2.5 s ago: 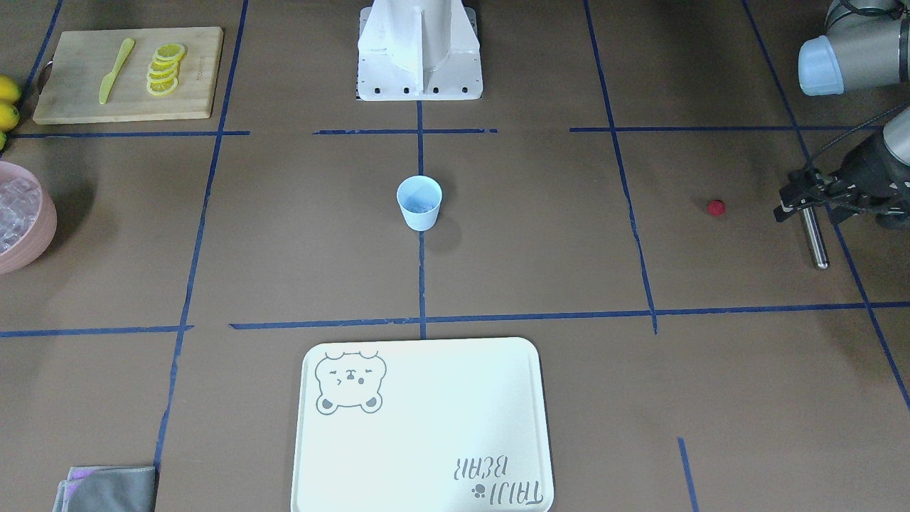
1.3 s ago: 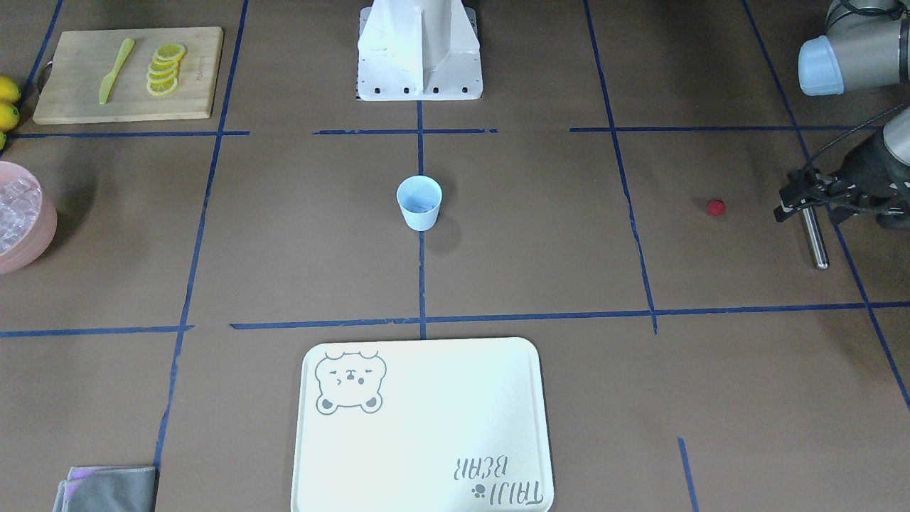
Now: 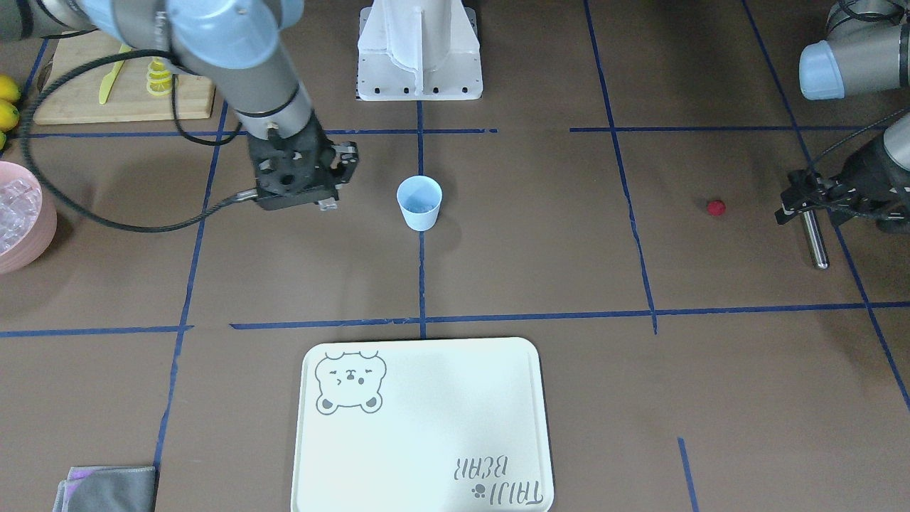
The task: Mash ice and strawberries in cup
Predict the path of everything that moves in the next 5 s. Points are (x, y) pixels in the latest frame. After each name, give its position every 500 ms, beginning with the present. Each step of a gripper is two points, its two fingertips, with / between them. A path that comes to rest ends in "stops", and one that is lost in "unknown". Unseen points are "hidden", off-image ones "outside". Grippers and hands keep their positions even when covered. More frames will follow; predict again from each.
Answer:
clear ice cube: (328, 206) (393, 205) (419, 207) stops
robot's left gripper: (830, 222)/(780, 219) (831, 222)/(780, 220) (830, 222)/(780, 220) (830, 222)/(780, 220) (830, 222)/(779, 220) (813, 224)/(763, 221) (785, 223)/(738, 221) (756, 224)/(712, 223) (748, 216)/(705, 215) (745, 211)/(704, 210) (735, 210)/(700, 209)
robot's right gripper: (333, 195)/(318, 198) (428, 201)/(414, 203) (430, 192)/(416, 194) (428, 190)/(415, 191) (443, 184)/(401, 189) (431, 169)/(377, 175) (345, 175)/(285, 181) (246, 193)/(181, 201) (197, 196)/(128, 207) (194, 193)/(126, 204) (193, 189)/(125, 200)

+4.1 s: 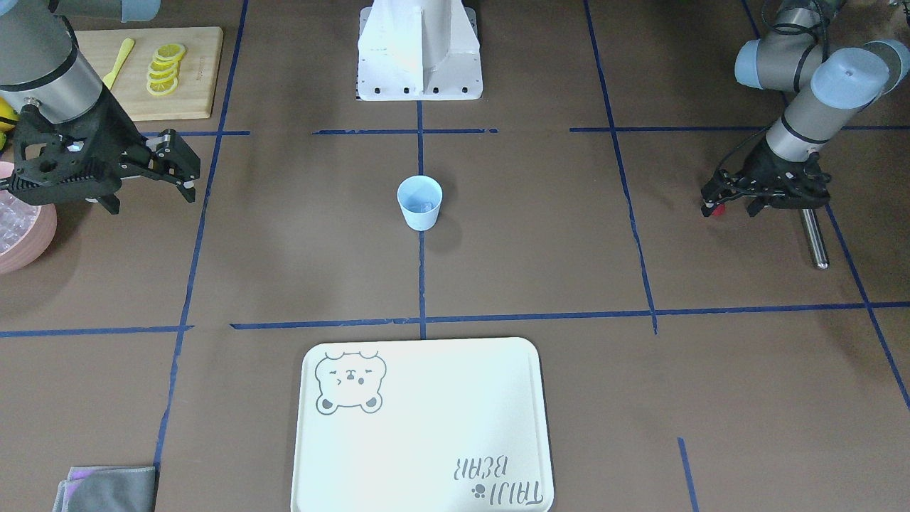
red strawberry: (715, 206) (715, 206) (715, 206) (716, 207) (716, 207) (706, 204) (684, 195) (638, 186) (517, 174) (458, 175) (418, 181)
robot's left gripper: (747, 214)/(705, 213) (744, 211)/(703, 210) (734, 210)/(699, 209) (729, 210)/(698, 209) (727, 210)/(701, 209) (722, 209)/(708, 209) (710, 191)/(695, 191) (644, 193)/(629, 193) (517, 176)/(501, 175) (438, 176)/(421, 176) (424, 181)/(407, 181)
robot's right gripper: (196, 196)/(127, 206) (194, 193)/(125, 203) (193, 188)/(125, 199) (193, 184)/(124, 195) (195, 183)/(126, 194) (195, 181)/(126, 193) (185, 179)/(116, 190) (110, 187)/(36, 196) outside outside outside

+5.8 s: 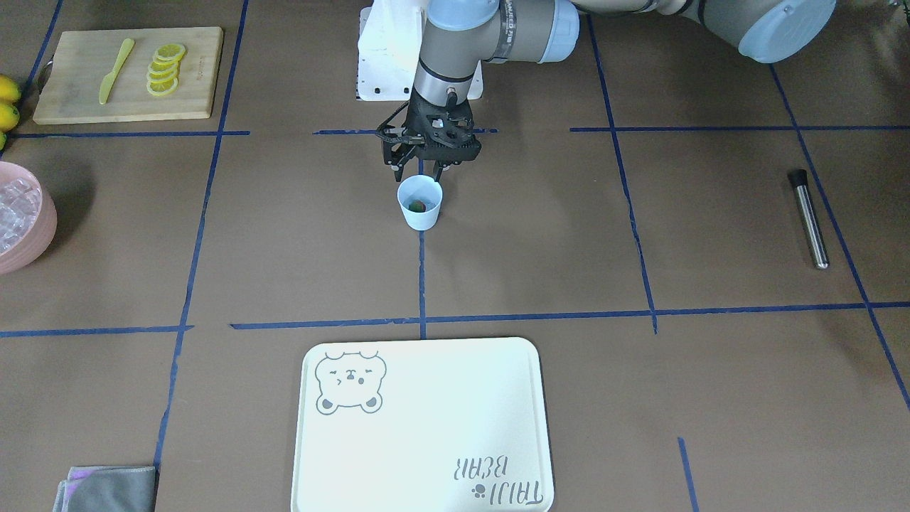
robot's left gripper: (431, 179)/(399, 179) (446, 176)/(396, 175) (498, 174)/(446, 170) (588, 185)/(534, 179) (718, 196)/(663, 188) (814, 202)/(760, 195) (833, 219)/(785, 211) (844, 225)/(797, 221) (843, 240)/(797, 237) stops

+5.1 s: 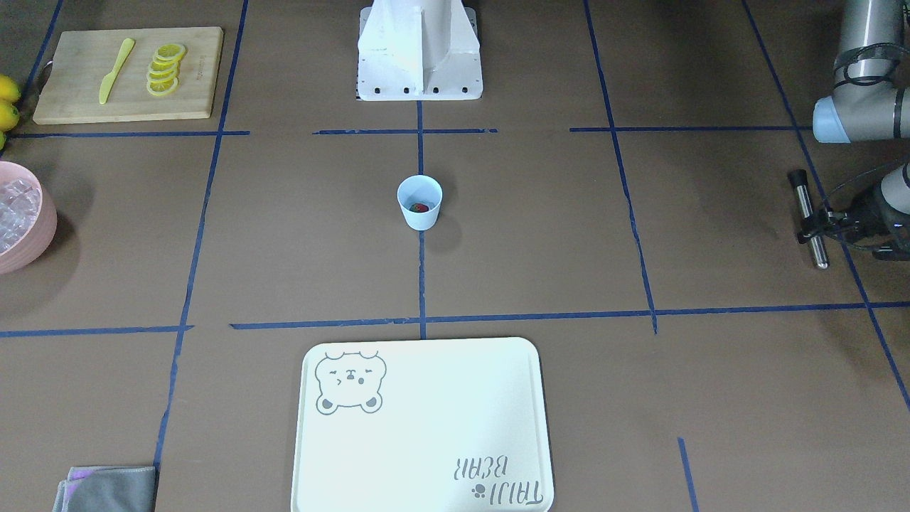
steel muddler with black tip: (809, 219) (809, 219) (809, 219) (809, 219) (809, 220) (810, 221) (811, 223) (806, 217) (796, 206) (729, 202) (619, 204)
robot's left gripper: (845, 240)/(801, 239) (843, 241)/(799, 240) (840, 241)/(797, 240) (835, 240)/(795, 239) (827, 241)/(799, 240) (819, 242)/(805, 242) (821, 248)/(806, 246) (824, 250)/(806, 245) (819, 238)/(797, 230) (772, 213)/(748, 203) (635, 192)/(613, 179)

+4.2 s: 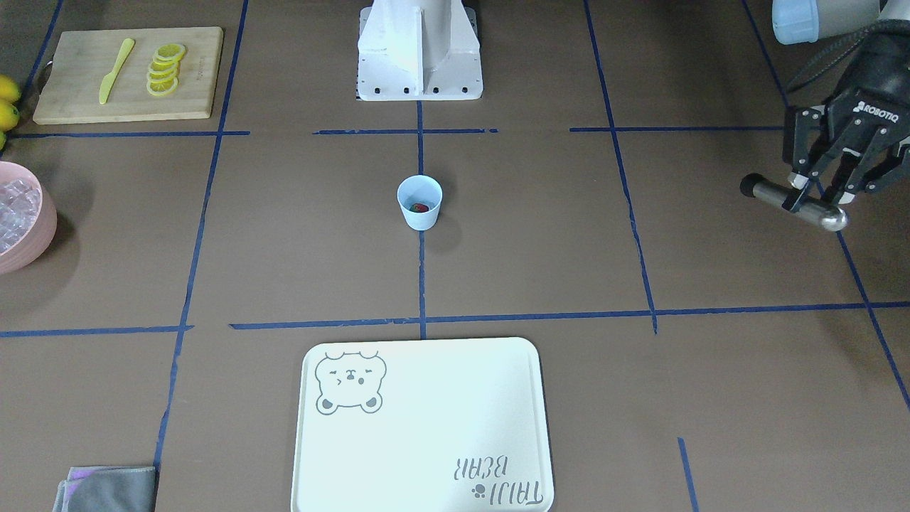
steel muddler with black tip: (792, 201) (681, 203) (572, 205) (502, 200) (452, 191) (438, 177) (425, 163) stops
robot's left gripper: (813, 221)/(789, 212) (709, 207)/(685, 196) (586, 211)/(565, 197) (523, 235)/(505, 220) (443, 184)/(428, 170) (424, 168)/(410, 153) stops

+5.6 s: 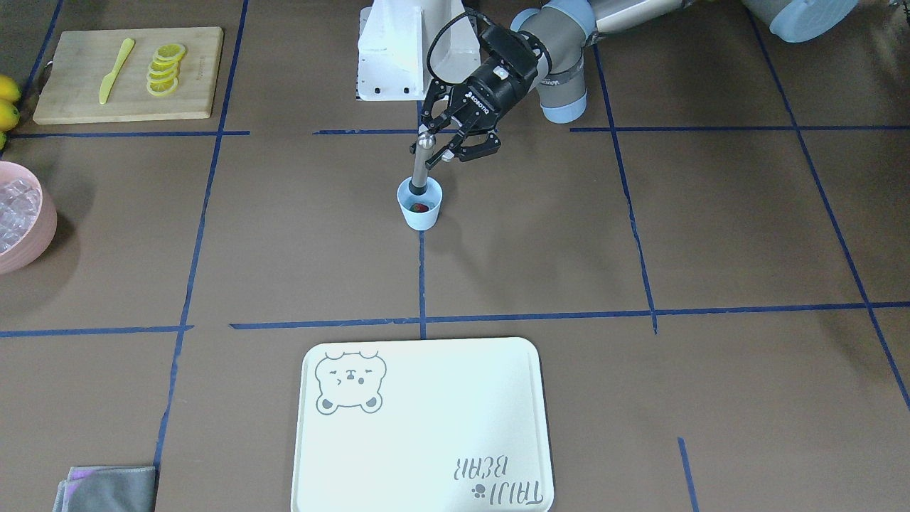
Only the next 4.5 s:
steel muddler with black tip: (421, 164) (421, 172) (421, 176) (421, 180) (422, 184) (419, 176) (416, 166) (482, 188) (570, 216) (699, 234)
robot's left gripper: (424, 166)/(410, 153) (423, 175)/(410, 162) (423, 179)/(409, 166) (424, 183)/(411, 171) (424, 186)/(411, 174) (416, 183)/(403, 171) (418, 173)/(404, 160) (449, 161)/(432, 147) (592, 237)/(573, 226) (738, 270)/(720, 264)

